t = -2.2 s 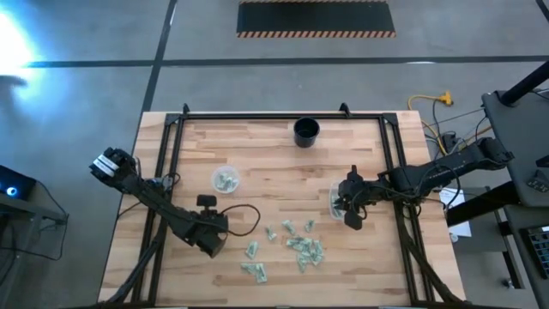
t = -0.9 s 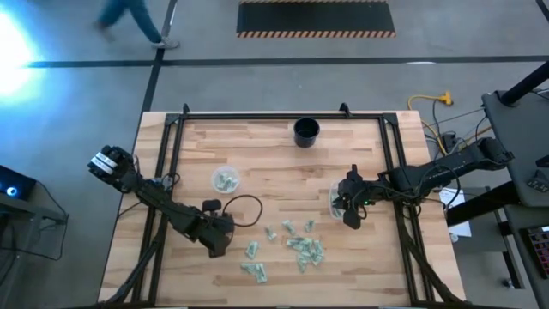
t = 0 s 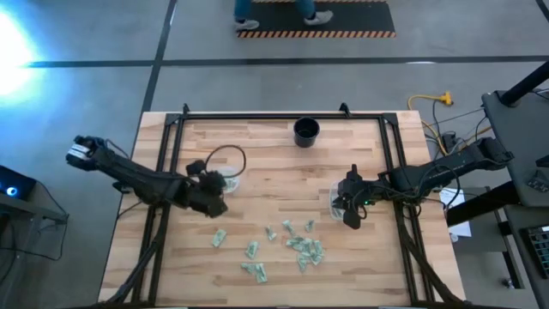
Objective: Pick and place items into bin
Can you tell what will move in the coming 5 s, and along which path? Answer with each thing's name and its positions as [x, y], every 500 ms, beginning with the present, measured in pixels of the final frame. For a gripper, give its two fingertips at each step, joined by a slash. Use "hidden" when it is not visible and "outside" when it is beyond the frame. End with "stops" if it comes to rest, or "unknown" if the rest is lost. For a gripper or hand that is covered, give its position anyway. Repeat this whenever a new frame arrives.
pale green packet: [310, 226] [310, 226] [310, 226] [310, 226] [310, 226] [310, 226] [310, 226] [310, 226] [310, 226] [310, 222] [309, 215]
robot's left gripper: [223, 182]/[223, 182] [223, 177]/[223, 177] [225, 178]/[225, 178] [225, 176]/[226, 180] [229, 179]/[230, 183] [229, 179]/[231, 184] [230, 178]/[232, 183] stops
robot's right gripper: [332, 206]/[333, 204] [330, 206]/[330, 204] [329, 206]/[330, 204] [328, 207]/[328, 204] [320, 218]/[319, 215] [314, 226]/[313, 219] [313, 225]/[312, 217] [310, 226]/[310, 218] [311, 224]/[311, 220] [311, 222]/[311, 222] [305, 222]/[305, 222]

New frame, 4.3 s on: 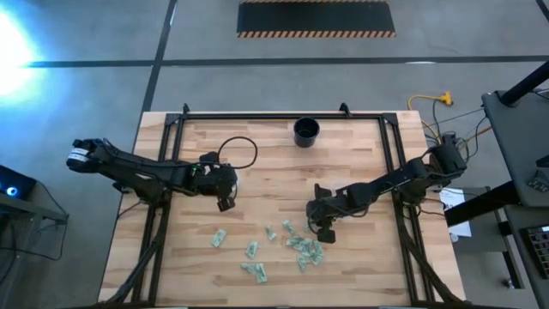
pale green packet: [310, 226] [309, 218] [309, 211] hidden hidden hidden [341, 199] stops
robot's left gripper: [234, 177]/[235, 181] [234, 177]/[235, 181] [234, 177]/[235, 181] [234, 176]/[236, 180] [237, 176]/[238, 180] [239, 175]/[241, 180] [249, 193]/[249, 198] [262, 216]/[261, 221] [266, 223]/[265, 227] stops
robot's right gripper: [311, 222]/[311, 221] [309, 222]/[309, 222] [309, 212]/[309, 212] [334, 196]/[334, 195] [350, 190]/[350, 190] [348, 194]/[348, 193] [342, 200]/[343, 195] [334, 202]/[335, 198] [336, 205]/[336, 201] stops

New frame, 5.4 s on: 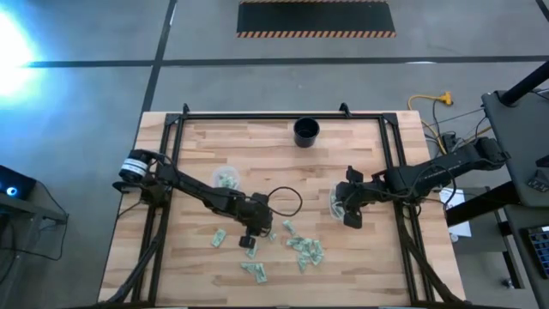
robot's left gripper: [267, 227]/[266, 231] [267, 224]/[266, 229] [268, 225]/[266, 229] [268, 225]/[267, 230] [268, 227]/[267, 231] [270, 228]/[269, 231] [272, 225]/[272, 225] [249, 186]/[249, 186] [224, 175]/[224, 175] [222, 174]/[222, 174] [221, 171]/[223, 175]
robot's right gripper: [336, 205]/[337, 202] [336, 205]/[337, 202] [336, 205]/[336, 202] [336, 205]/[336, 202] [335, 205]/[335, 202] [335, 205]/[335, 202] [335, 205]/[335, 202] [335, 205]/[335, 202] [331, 205]/[332, 202] [323, 205]/[323, 203] [319, 205]/[319, 202]

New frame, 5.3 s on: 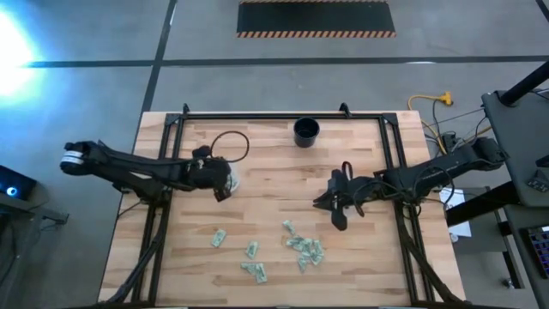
robot's right gripper: [313, 205]/[314, 203] [294, 223]/[294, 220] [287, 231]/[289, 224] [284, 232]/[287, 225] [285, 227]/[287, 220] [288, 226]/[291, 220] [289, 226]/[291, 220] [290, 225]/[291, 221] [290, 223]/[290, 223] [292, 220]/[292, 220] [318, 202]/[318, 202]

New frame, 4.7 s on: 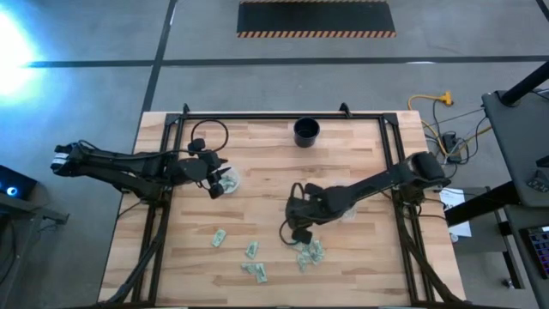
robot's left gripper: [228, 161]/[230, 166] [228, 161]/[230, 166] [228, 161]/[230, 166] [231, 172]/[232, 178] [234, 197]/[234, 202] [237, 227]/[238, 232] [234, 233]/[234, 238] [235, 230]/[236, 235] stops
robot's right gripper: [298, 214]/[298, 214] [329, 199]/[329, 199] [337, 198]/[337, 198] [337, 202]/[341, 198] [328, 211]/[329, 205] [318, 223]/[317, 218] [300, 242]/[299, 238] [300, 237]/[300, 231] [299, 242]/[299, 233] [297, 244]/[298, 235] [296, 240]/[296, 239]

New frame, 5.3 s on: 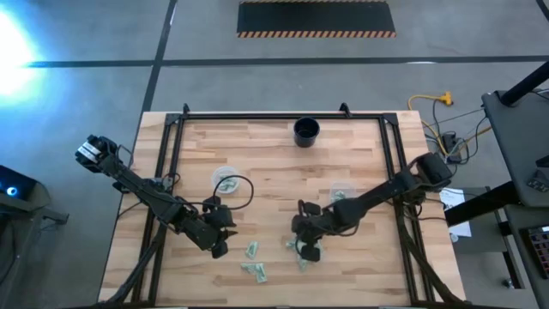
robot's left gripper: [236, 226]/[237, 232] [236, 227]/[237, 232] [236, 227]/[237, 232] [236, 227]/[237, 232] [215, 235]/[216, 241] [213, 230]/[216, 233] [217, 232]/[225, 240] [217, 233]/[227, 242] [215, 232]/[222, 238] [216, 232]/[219, 234] [220, 233]/[220, 233]
robot's right gripper: [297, 237]/[297, 237] [323, 215]/[323, 215] [342, 205]/[342, 205] [343, 205]/[344, 202] [331, 210]/[333, 205] [327, 211]/[328, 207] stops

